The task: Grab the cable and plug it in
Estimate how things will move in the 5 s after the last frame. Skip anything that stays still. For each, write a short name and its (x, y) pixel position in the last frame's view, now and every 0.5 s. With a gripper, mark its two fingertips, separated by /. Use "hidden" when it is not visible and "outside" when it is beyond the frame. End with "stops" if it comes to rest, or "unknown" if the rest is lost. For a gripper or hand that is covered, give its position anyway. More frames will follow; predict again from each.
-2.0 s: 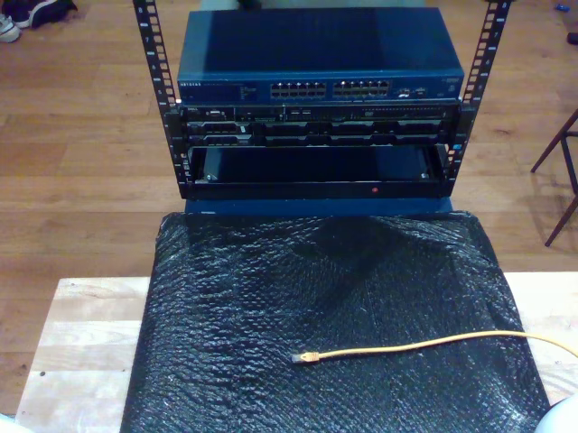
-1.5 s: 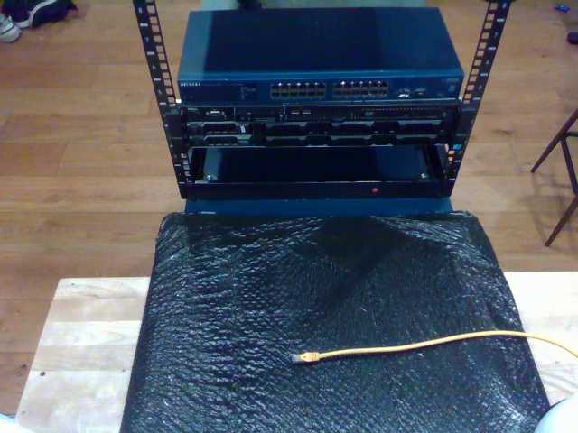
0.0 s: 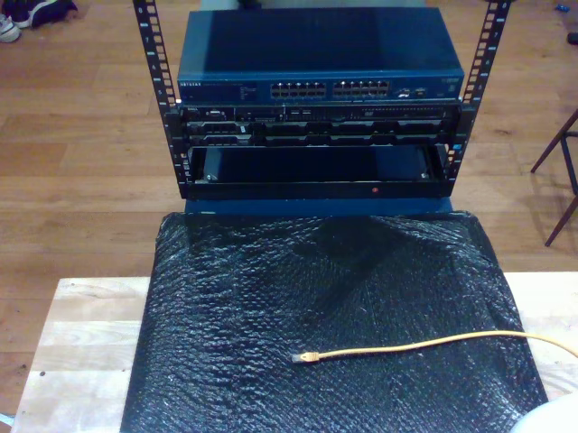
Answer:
robot's left gripper: outside outside outside outside (66, 417)/outside (93, 407)/outside (106, 400)/outside (125, 405)/outside (139, 406)/outside (152, 406)/outside (152, 402)/outside
robot's right gripper: outside outside outside outside outside outside outside (572, 296)/(547, 238) (467, 289)/(448, 232) (393, 309)/(377, 251) (367, 349)/(353, 294)

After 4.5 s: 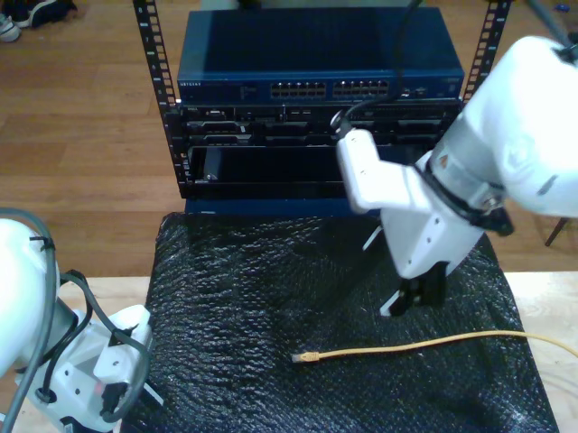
yellow ethernet cable: (433, 342) (433, 342) (433, 342) (433, 342) (433, 342) (433, 342) (433, 342) (433, 340) (449, 317) (457, 311) (463, 309)
robot's left gripper: (152, 406)/outside (152, 402)/outside (146, 399)/outside (146, 399)/outside (146, 399)/outside (146, 399)/outside (147, 399)/outside (146, 398)/outside (147, 373)/(138, 427) (205, 332)/(196, 384) (250, 275)/(245, 322)
robot's right gripper: (393, 309)/(377, 251) (367, 349)/(353, 294) (344, 371)/(331, 317) (336, 379)/(330, 327) (324, 376)/(319, 337) (324, 373)/(320, 342) (325, 367)/(322, 343) (327, 354)/(326, 346) (342, 310)/(341, 302) (357, 291)/(356, 283) (385, 275)/(385, 267)

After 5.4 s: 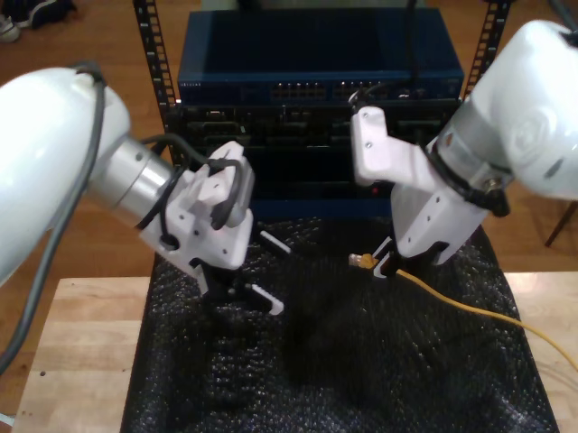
yellow ethernet cable: (468, 308) (464, 314) (462, 310) (460, 309) stops
robot's left gripper: (279, 257)/(273, 304) (310, 239)/(300, 289) (309, 221)/(303, 270) (311, 220)/(306, 268) (311, 227)/(307, 271) (312, 235)/(309, 271) (311, 239)/(310, 261) (306, 233)/(306, 253) (306, 235)/(306, 252) (308, 239)/(307, 252) (309, 249)/(309, 255)
robot's right gripper: (387, 271)/(386, 263) (373, 270)/(371, 262) (360, 264)/(359, 257) (354, 258)/(353, 251) (352, 254)/(351, 248) (350, 255)/(350, 248) (350, 256)/(349, 250) (346, 258)/(346, 252) stops

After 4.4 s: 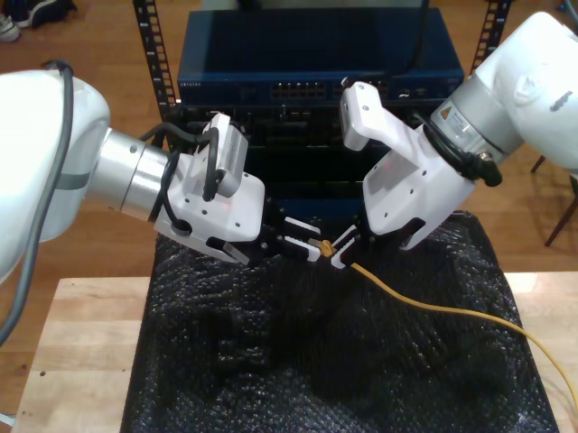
yellow ethernet cable: (454, 310) (455, 310) (460, 306) (464, 303) (458, 304) (445, 309) (435, 309) (429, 309) stops
robot's left gripper: (307, 238)/(307, 252) (309, 248)/(309, 254) (309, 249)/(309, 254) (305, 232)/(304, 237) (299, 235)/(299, 239) (285, 237)/(283, 240) (274, 238)/(272, 240) (267, 237)/(263, 239) (262, 227)/(258, 228) (259, 231)/(254, 231) (255, 225)/(250, 225)
robot's right gripper: (343, 260)/(343, 254) (343, 260)/(343, 254) (346, 275)/(340, 230) (352, 258)/(345, 206) (362, 227)/(350, 158) (372, 239)/(358, 160) (371, 234)/(361, 151) (338, 252)/(324, 164) (330, 259)/(315, 169) (326, 255)/(313, 176) (291, 267)/(276, 189)

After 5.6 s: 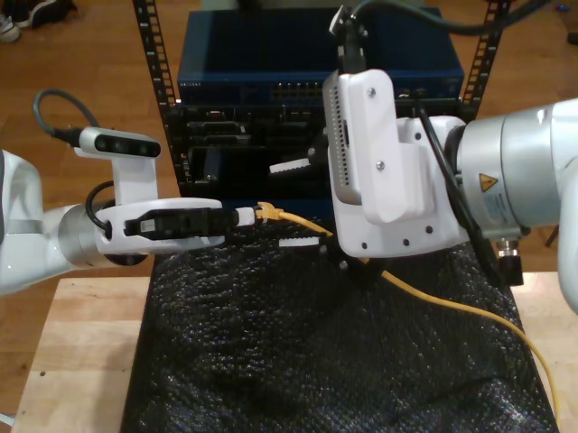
yellow ethernet cable: (432, 299) (428, 298) (428, 299) (429, 294) (426, 301) (434, 289) (439, 283) (440, 283) (446, 269) (466, 263) (479, 273)
robot's left gripper: (252, 220)/(246, 220) (245, 212)/(239, 212) (245, 214)/(239, 213) (246, 214)/(240, 213) (246, 214)/(240, 214) (246, 215)/(240, 215) (247, 216)/(241, 215) (259, 217)/(212, 212) (262, 211)/(225, 207) (229, 206)/(203, 209) (158, 237)/(144, 251)
robot's right gripper: (293, 239)/(284, 174) (290, 235)/(283, 172) (283, 229)/(278, 185) (281, 222)/(277, 189) (271, 229)/(267, 200) (272, 216)/(270, 197) (271, 211)/(270, 200) (270, 211)/(269, 200) (282, 182)/(283, 172) (342, 182)/(343, 172) (387, 232)/(387, 224)

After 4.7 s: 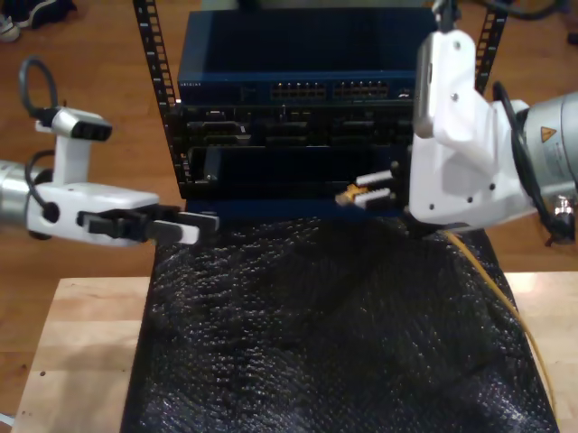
yellow ethernet cable: (477, 265) (480, 279) (480, 280) (484, 284) (488, 292) (488, 297) (488, 300) (488, 304) (489, 307) (493, 302) (497, 295)
robot's left gripper: (208, 228)/(189, 234) (119, 252)/(107, 276) (5, 308)/outside outside outside outside outside outside outside outside outside
robot's right gripper: (367, 202)/(368, 193) (392, 244)/(393, 237) (399, 253)/(400, 245) (408, 261)/(409, 254) (415, 270)/(416, 263) (418, 281)/(418, 274) (418, 282)/(418, 275) (420, 290)/(420, 283) (423, 291)/(423, 284) (423, 288)/(423, 281) (428, 271)/(429, 264)

